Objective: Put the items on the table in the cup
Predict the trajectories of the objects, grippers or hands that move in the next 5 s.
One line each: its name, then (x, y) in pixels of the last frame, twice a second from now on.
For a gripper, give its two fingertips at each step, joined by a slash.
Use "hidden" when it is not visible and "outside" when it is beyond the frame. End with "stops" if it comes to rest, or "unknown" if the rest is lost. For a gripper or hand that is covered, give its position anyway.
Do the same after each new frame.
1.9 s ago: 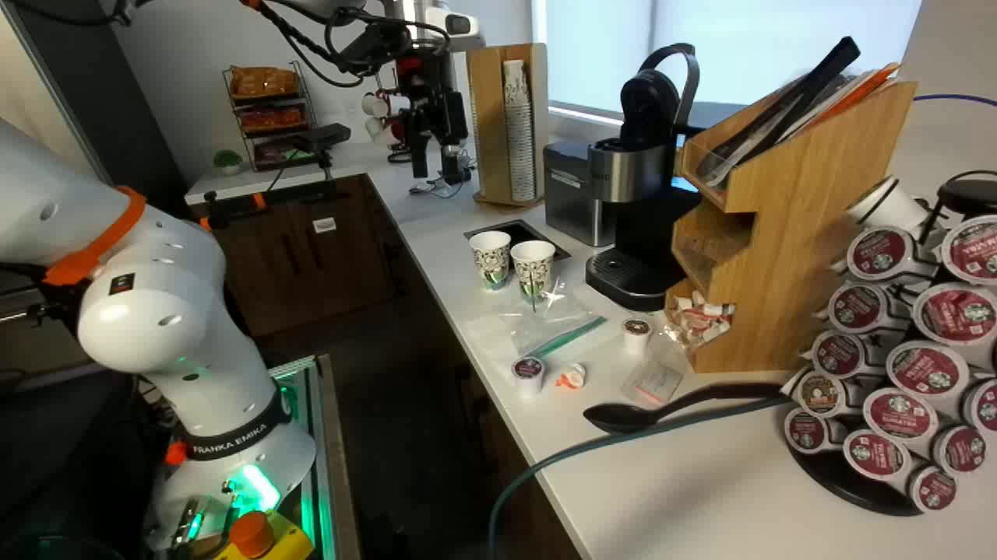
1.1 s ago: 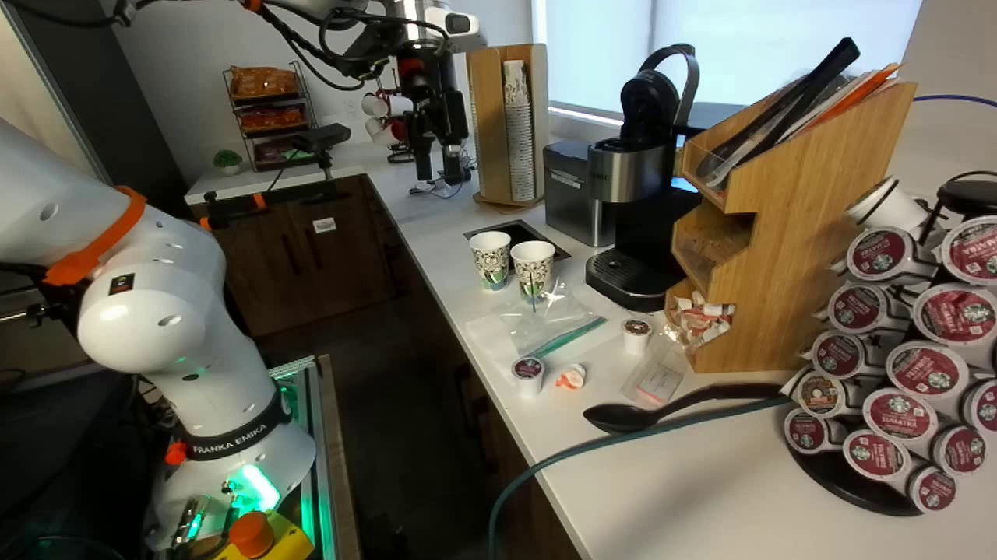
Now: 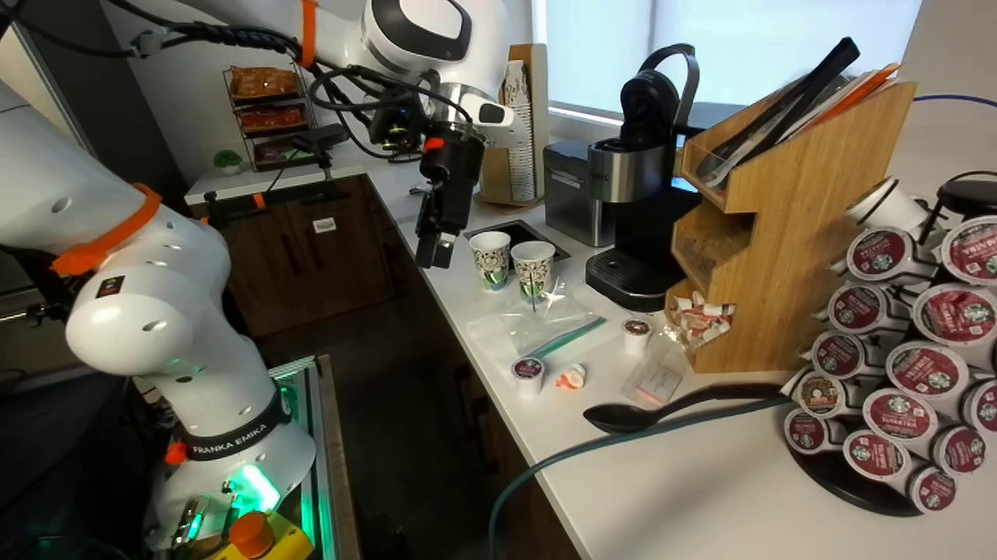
gripper: (440, 268)/(423, 269) (454, 351)/(423, 332) (456, 361)/(428, 336) (452, 371)/(434, 339) (483, 366)/(470, 329) (496, 379)/(485, 344) (497, 383)/(489, 348) (521, 374)/(520, 335) (533, 382)/(536, 343) (534, 390)/(539, 350) (528, 394)/(533, 357)

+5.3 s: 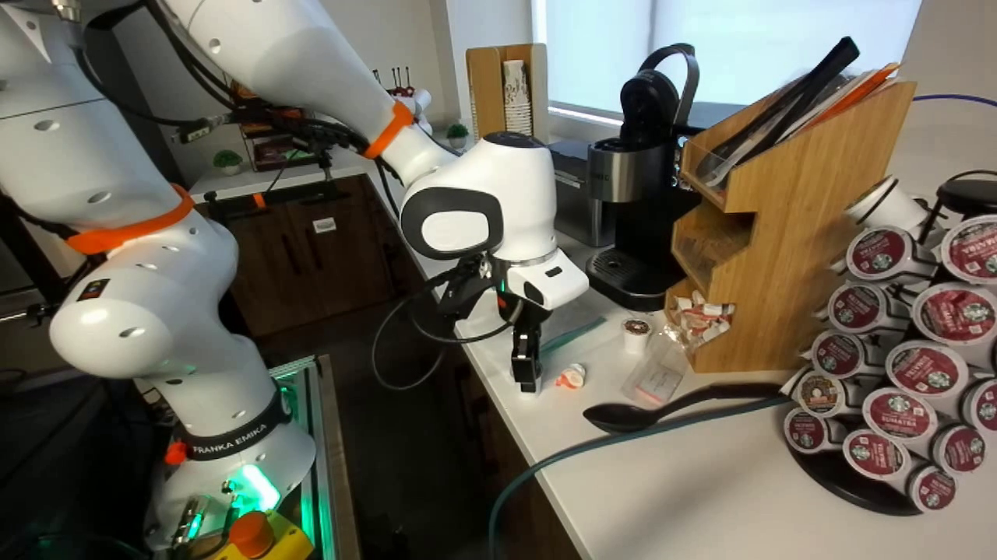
white coffee pod with dark red lid: (530, 375) (540, 339) (505, 247) (496, 232) (470, 220) (447, 210) (457, 215) (467, 221) (480, 227) (495, 232) hidden
gripper: (529, 390)/(531, 367) (540, 359)/(542, 335) (514, 247)/(506, 228) (503, 237)/(494, 219) (479, 208)/(467, 194) (451, 213)/(436, 202) (466, 223)/(451, 214) (471, 225)/(457, 215) (490, 223)/(477, 215) (503, 236)/(491, 228) (505, 231)/(487, 220)

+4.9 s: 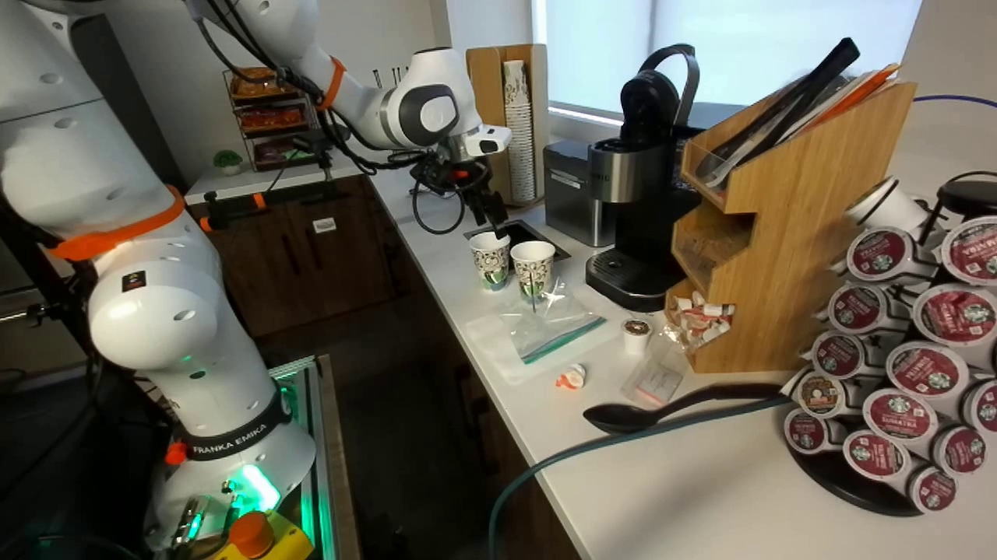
gripper: (502, 237)/(483, 225) (538, 245)/(524, 232) (550, 293)/(542, 274) (527, 340)/(535, 318) (523, 357)/(537, 335) (524, 389)/(545, 367) (525, 387)/(546, 366) (525, 388)/(546, 367) (528, 388)/(552, 365) (553, 382)/(574, 352) (565, 390)/(580, 363)

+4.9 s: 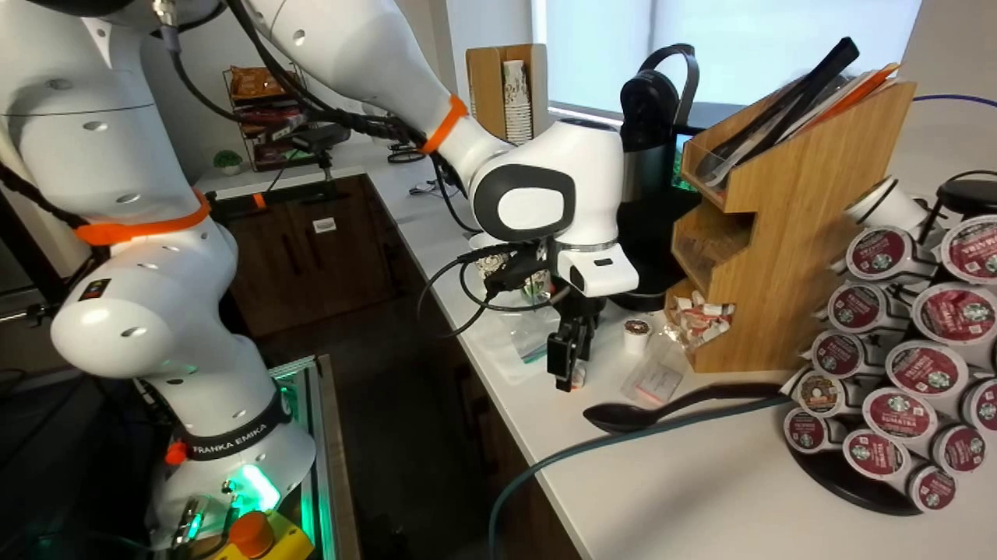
small white and orange creamer cup: (572, 376) (572, 379) (573, 375) (551, 316) (517, 256) (482, 235) (475, 227) (467, 216) (473, 230) (481, 235) hidden
gripper: (564, 390)/(581, 360) (572, 383)/(577, 373) (577, 376)/(578, 375) (580, 316)/(580, 316) (518, 247)/(518, 246) (485, 235)/(485, 235) (475, 217)/(475, 217) (468, 214)/(468, 214) (477, 226)/(477, 225) (486, 229)/(485, 229) (492, 233)/(488, 227)

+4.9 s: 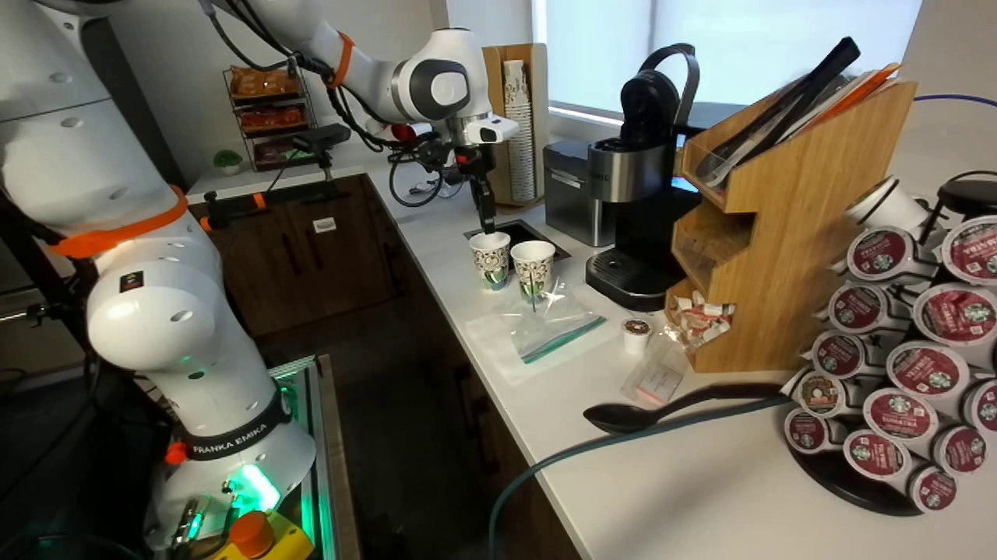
gripper: (491, 234)/(488, 228) (509, 234)/(505, 219) (526, 263)/(535, 245) (524, 267)/(533, 250) (514, 283)/(528, 264) (513, 286)/(529, 266) (517, 293)/(530, 274) (524, 295)/(532, 283) (533, 284)/(533, 283) (543, 253)/(543, 253) (550, 256)/(550, 256)

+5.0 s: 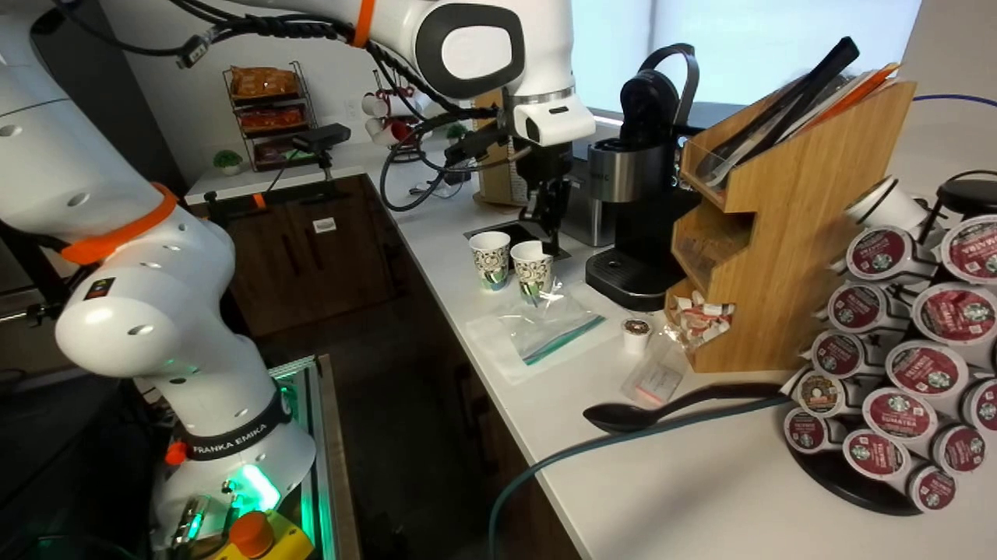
gripper: (550, 256)/(550, 256) (524, 280)/(524, 279) (495, 302)/(487, 280) (501, 305)/(487, 273) (505, 315)/(496, 284) (532, 310)/(525, 278) (537, 305)/(531, 273) (534, 301)/(529, 276) (534, 300)/(530, 282) (535, 296)/(533, 290) (535, 297)/(533, 290)

